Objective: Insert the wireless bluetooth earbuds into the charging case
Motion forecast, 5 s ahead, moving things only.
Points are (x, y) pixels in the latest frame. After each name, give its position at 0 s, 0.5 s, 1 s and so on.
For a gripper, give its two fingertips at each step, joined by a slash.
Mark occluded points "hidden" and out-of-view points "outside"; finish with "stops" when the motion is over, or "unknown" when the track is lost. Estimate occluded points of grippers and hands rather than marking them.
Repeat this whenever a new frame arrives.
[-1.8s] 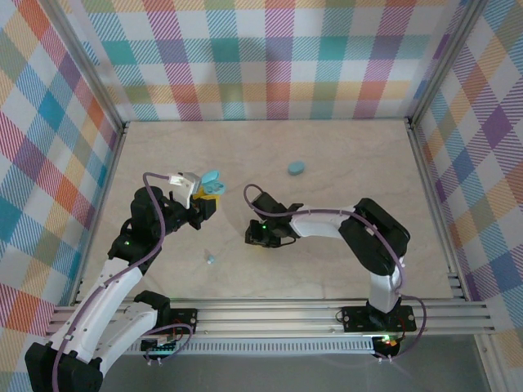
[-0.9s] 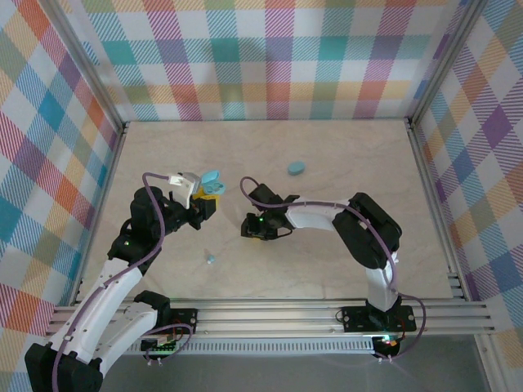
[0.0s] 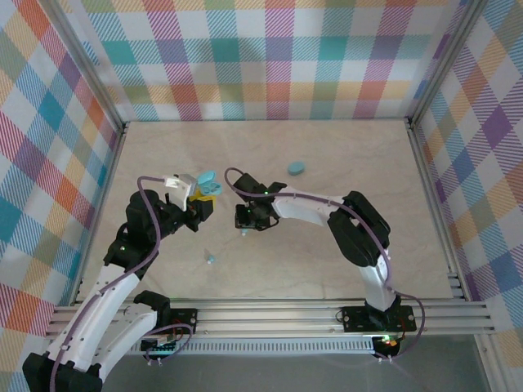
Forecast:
light blue charging case: (208, 184) (207, 185) (204, 185) (208, 187) (219, 191) (226, 193) (228, 196) (230, 197) (229, 196) (224, 192) (217, 189)
light blue earbud: (244, 232) (244, 232) hidden hidden hidden (237, 197) (232, 199) (231, 203) (231, 202) (227, 198) (222, 193)
robot's left gripper: (206, 192)/(213, 196) (204, 193)/(211, 197) (202, 194)/(209, 198) (203, 194)/(211, 199) (217, 197)/(223, 204) (223, 200)/(228, 207) (225, 200)/(229, 207) (226, 201)/(230, 209) (226, 202)/(230, 210) (226, 201)/(230, 209) (213, 194)/(219, 201)
robot's right gripper: (240, 225)/(246, 225) (238, 229)/(245, 229) (240, 231)/(245, 230) (257, 221)/(260, 221) (259, 188)/(262, 188) (244, 195)/(246, 194) (236, 195)/(237, 194) (234, 199)/(236, 197) (234, 202)/(238, 196) (235, 198)/(241, 191) (253, 196)/(262, 193)

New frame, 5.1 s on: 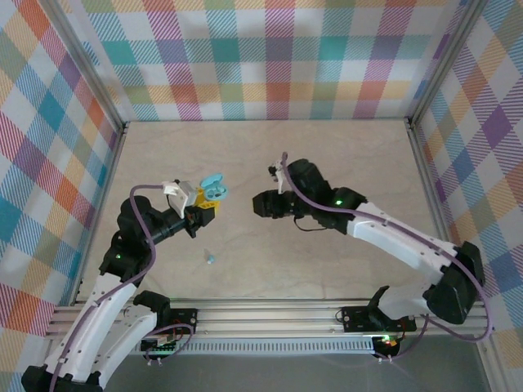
light blue charging case: (214, 188) (199, 189) (194, 197) (189, 198) (188, 199) (187, 203) (187, 203) (189, 203) (196, 196) (218, 192) (243, 188)
light blue earbud: (220, 192) (205, 194) (199, 201) (195, 202) (194, 203) (193, 207) (193, 207) (195, 207) (203, 200) (224, 196) (248, 193)
light blue earbud: (210, 260) (210, 260) (210, 260) (210, 260) (210, 260) (210, 260) (210, 260) (218, 261) hidden hidden (284, 186)
robot's left gripper: (211, 193)/(217, 200) (196, 195)/(203, 201) (192, 203)/(200, 208) (187, 205)/(195, 210) (186, 207)/(194, 212) (186, 211)/(194, 215) (185, 211)/(193, 216) (186, 211)/(194, 216) (194, 204)/(202, 209) (212, 192)/(218, 197) (240, 193)/(245, 200)
robot's right gripper: (253, 204)/(262, 202) (230, 229)/(237, 229) (205, 250)/(212, 250) (205, 253)/(213, 252) (207, 255)/(215, 254) (207, 258)/(216, 257) (208, 259)/(215, 257) (219, 255)/(223, 254) (257, 232)/(261, 232) (289, 198)/(292, 198) (287, 179)/(291, 179)

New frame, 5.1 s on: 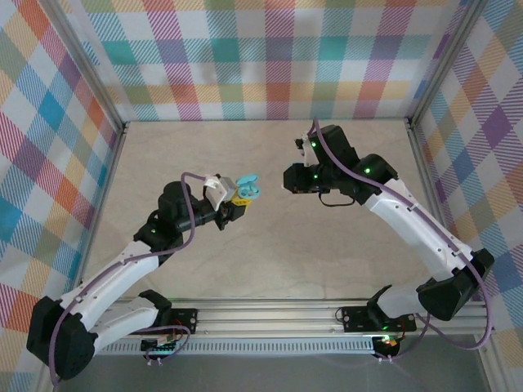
light blue charging case: (248, 188) (255, 186) (263, 183) stops
robot's left gripper: (244, 192)/(249, 200) (259, 188)/(264, 195) stops
robot's right gripper: (285, 180)/(289, 180) (277, 183)/(280, 183) (267, 185)/(270, 185) (266, 183)/(269, 183) (263, 185)/(269, 184) stops

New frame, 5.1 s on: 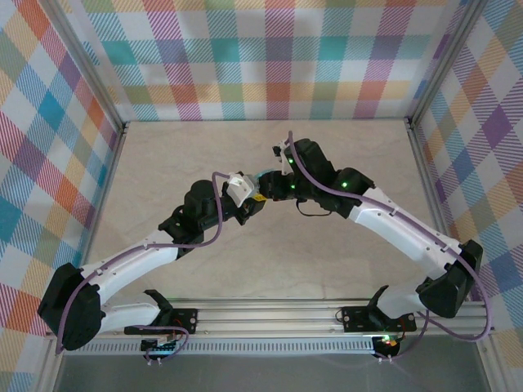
robot's left gripper: (261, 187)/(266, 194) (261, 187)/(266, 194) (260, 187)/(266, 195) (259, 187)/(265, 194) (259, 187)/(265, 194) (260, 186)/(266, 193) (262, 183)/(268, 190) (267, 188)/(272, 196) (268, 189)/(272, 196) (267, 183)/(272, 190) (272, 182)/(276, 189)
robot's right gripper: (261, 184)/(269, 184) (259, 187)/(269, 187) (258, 186)/(264, 185) (259, 185)/(263, 184) (260, 184)/(264, 183) (257, 185)/(266, 183) (266, 178)/(279, 178) (277, 156)/(287, 157) (277, 180)/(287, 181) (280, 182)/(293, 187) (271, 176)/(277, 182)

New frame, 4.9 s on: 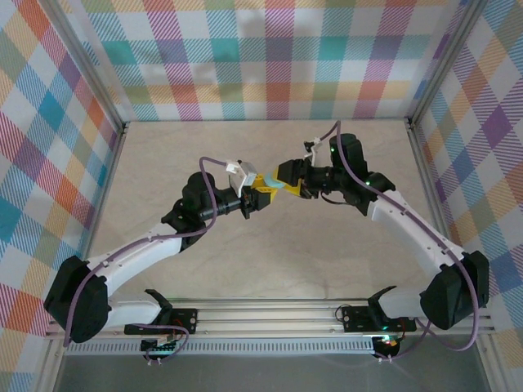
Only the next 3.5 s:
light blue charging case: (274, 181) (271, 183) (271, 196) (272, 209) stops
robot's left gripper: (271, 182)/(275, 189) (268, 182)/(276, 191) (240, 179)/(263, 198) (230, 185)/(255, 201) (200, 178)/(229, 188) (169, 200)/(197, 201) (170, 195)/(197, 194) (170, 194)/(197, 194)
robot's right gripper: (272, 176)/(280, 184) (271, 175)/(275, 180) (269, 194)/(273, 198) (270, 203)/(278, 207) (282, 192)/(300, 195) (340, 196)/(369, 195) (347, 195)/(375, 196) (349, 187)/(377, 189)

